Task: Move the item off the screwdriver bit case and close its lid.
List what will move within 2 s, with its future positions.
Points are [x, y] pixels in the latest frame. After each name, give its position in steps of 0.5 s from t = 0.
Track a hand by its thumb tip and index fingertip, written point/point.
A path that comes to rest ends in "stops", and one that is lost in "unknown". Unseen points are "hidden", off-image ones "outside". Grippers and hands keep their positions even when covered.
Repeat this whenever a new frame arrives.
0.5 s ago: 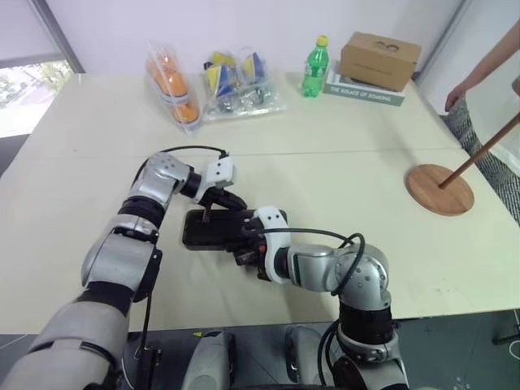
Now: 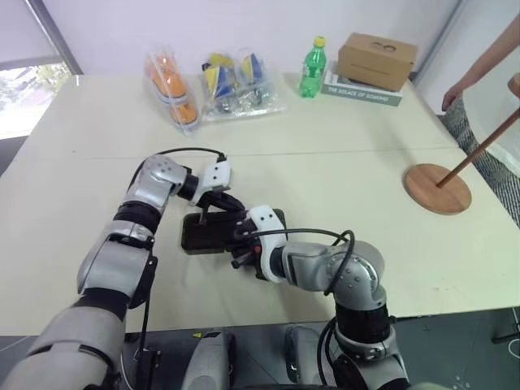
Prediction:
left robot hand: [201, 223]/[244, 208] [210, 225]/[250, 209] [207, 215]/[239, 189] [185, 210]/[215, 173] [170, 245]/[205, 199]
right robot hand: [235, 264]/[225, 245] [239, 265]/[227, 245] [260, 267]/[240, 249] [313, 253]/[281, 224] [348, 259]/[312, 222]

